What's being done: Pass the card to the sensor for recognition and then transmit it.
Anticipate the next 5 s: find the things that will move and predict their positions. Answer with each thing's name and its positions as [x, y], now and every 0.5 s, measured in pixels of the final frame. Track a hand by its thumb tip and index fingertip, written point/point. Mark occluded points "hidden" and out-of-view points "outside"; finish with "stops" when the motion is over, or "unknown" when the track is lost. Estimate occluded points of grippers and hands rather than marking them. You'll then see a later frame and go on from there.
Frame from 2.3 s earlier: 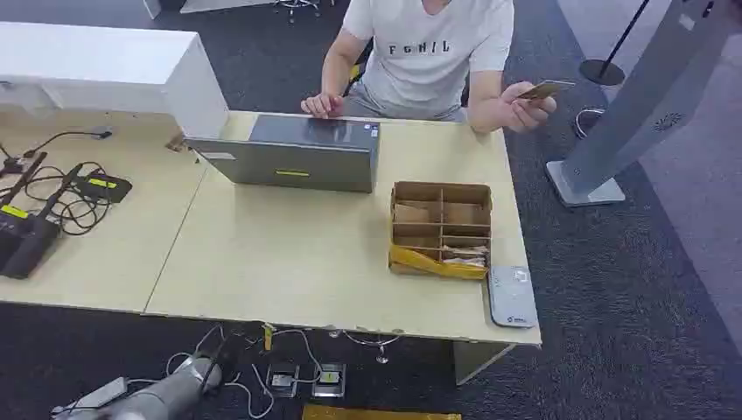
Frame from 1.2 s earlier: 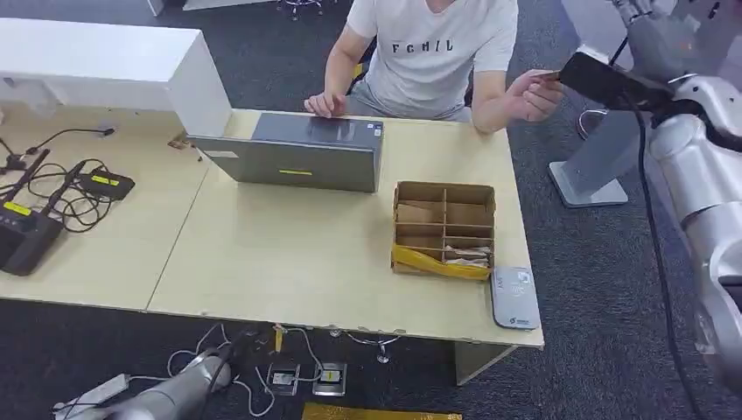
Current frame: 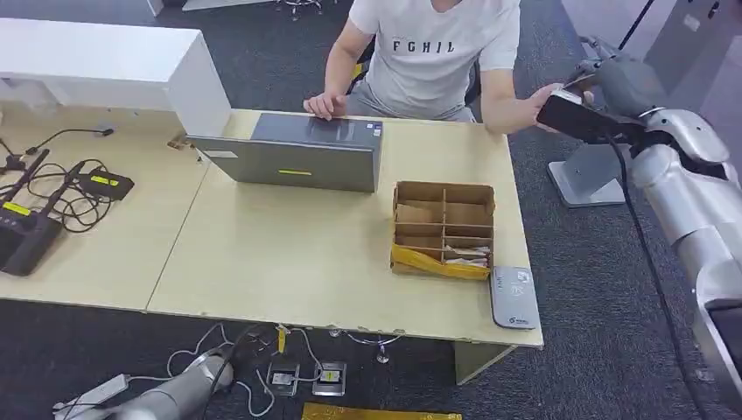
yellow printed card: [575, 84] [585, 107] [594, 130] [599, 165] [602, 223] [598, 242] [603, 248] [597, 253] [595, 258] [589, 265] [585, 272]
right robot hand: [583, 85]/[577, 70] [588, 109]/[578, 99] [593, 134]/[580, 128] [598, 168]/[588, 160] [603, 226]/[597, 218] [599, 244]/[592, 237] [604, 251]/[596, 244] [598, 255]/[590, 248] [596, 260]/[588, 253] [590, 268]/[582, 261] [586, 274]/[579, 267]
human hand on the right: [561, 87]/[588, 96] [486, 45]/[501, 43] [426, 12]/[431, 1] [426, 13]/[431, 1] [430, 7]/[437, 0] [427, 7]/[434, 0] stops

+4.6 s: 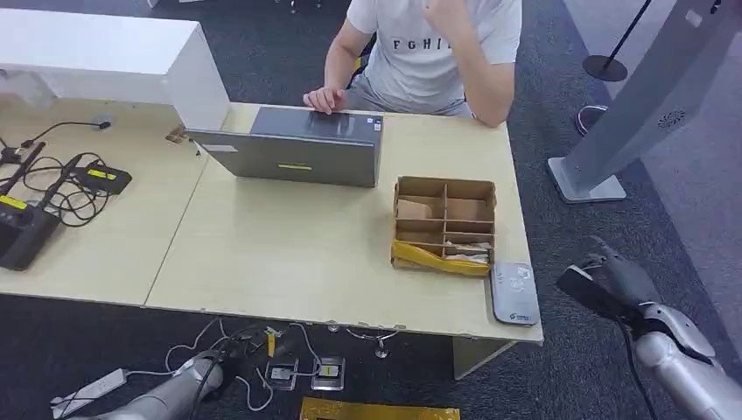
yellow printed card: [588, 267] [584, 273] [582, 281] [580, 290] [577, 294] [574, 296] [572, 295] [570, 294] stops
right robot hand: [589, 269]/[581, 262] [586, 275]/[579, 268] [583, 283]/[576, 276] [581, 292]/[574, 285] [578, 296]/[571, 289] [575, 298]/[568, 291] [573, 297]/[566, 290] [571, 297]/[564, 290] stops

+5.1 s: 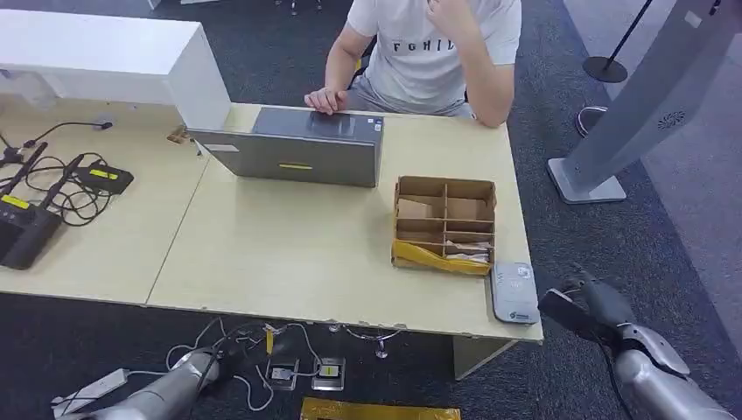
yellow printed card: [567, 291] [572, 296] [573, 302] [573, 302] [578, 293] [588, 268] [563, 265] [554, 272] [556, 272] [565, 257] [581, 226]
right robot hand: [568, 294]/[561, 287] [573, 298]/[566, 291] [574, 304]/[567, 297] [574, 304]/[567, 297] [579, 295]/[572, 288] [589, 270]/[581, 263] [564, 267]/[556, 260] [555, 274]/[548, 268] [557, 274]/[550, 267] [566, 259]/[557, 252] [582, 229]/[570, 222]
left robot hand: [260, 332]/[252, 316] [259, 332]/[250, 316] [259, 332]/[250, 316] [259, 332]/[250, 316] [264, 333]/[259, 317] [278, 338]/[279, 321] stops

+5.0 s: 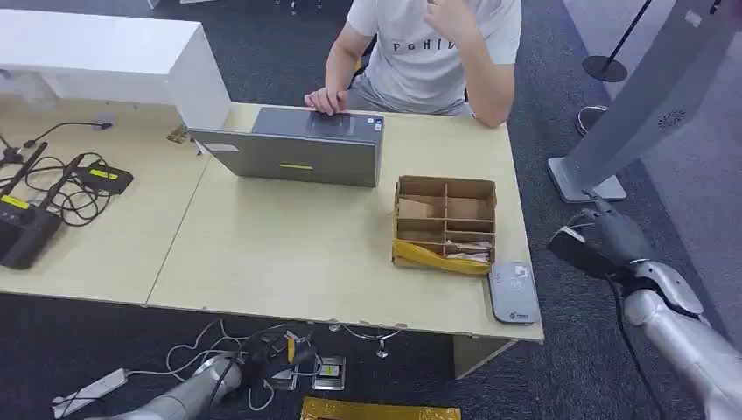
yellow printed card: [581, 226] [563, 194] [531, 178] [506, 162] [495, 149] [484, 135] [465, 128] [432, 141] [424, 140] stops
right robot hand: [582, 229]/[570, 222] [565, 196]/[553, 189] [531, 180]/[517, 174] [507, 166]/[493, 160] [504, 167]/[493, 147] [501, 168]/[493, 134] [499, 171]/[494, 127] [506, 178]/[501, 139] [523, 191]/[514, 148] [525, 218]/[514, 169] [503, 246]/[495, 201]
human hand on the right: [424, 14]/[431, 2] [425, 14]/[431, 2] [429, 12]/[434, 1] [478, 93]/[467, 103] [474, 102]/[465, 112] [469, 110]/[462, 120] [461, 121]/[455, 131] [439, 133]/[435, 145] [432, 134]/[429, 146] stops

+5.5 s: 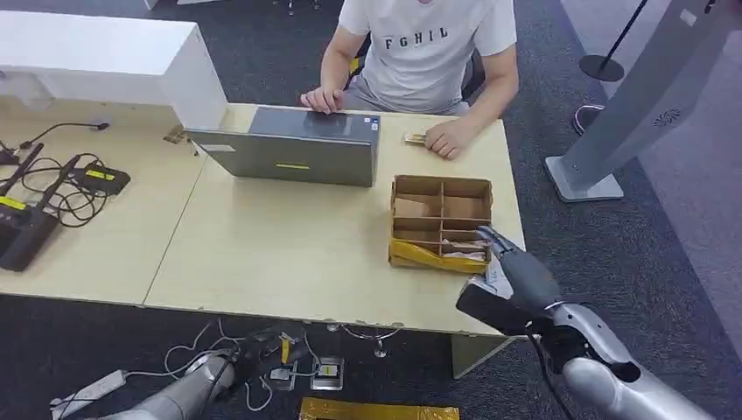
right robot hand: [480, 275]/[477, 232] [449, 286]/[440, 221] [431, 282]/[423, 211] [438, 267]/[437, 201] [443, 262]/[444, 200] [452, 257]/[455, 197] [464, 254]/[469, 193] [465, 255]/[470, 195] [462, 258]/[468, 202] [463, 256]/[464, 213] [465, 251]/[457, 236]

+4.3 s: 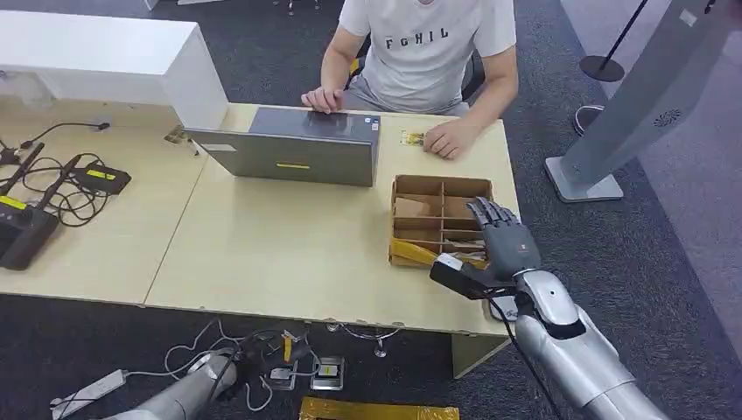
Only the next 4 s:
thin pale card: [468, 247] [468, 245] [467, 243] [468, 240] [476, 216] [492, 166] [494, 151] [496, 138] [469, 126]
right robot hand: [461, 259]/[467, 204] [464, 253]/[460, 227] [466, 249]/[456, 241] [467, 246]/[458, 239] [477, 223]/[470, 211] [495, 172]/[494, 154] [497, 158]/[494, 143] [496, 146]/[496, 130] [500, 163]/[514, 106]
human hand on the right: [425, 136]/[423, 149] [425, 136]/[424, 149] [425, 136]/[424, 149] [428, 132]/[428, 144] [440, 123]/[442, 140] [459, 116]/[463, 146] [478, 131]/[487, 145] [488, 129]/[490, 144] [468, 120]/[462, 131]

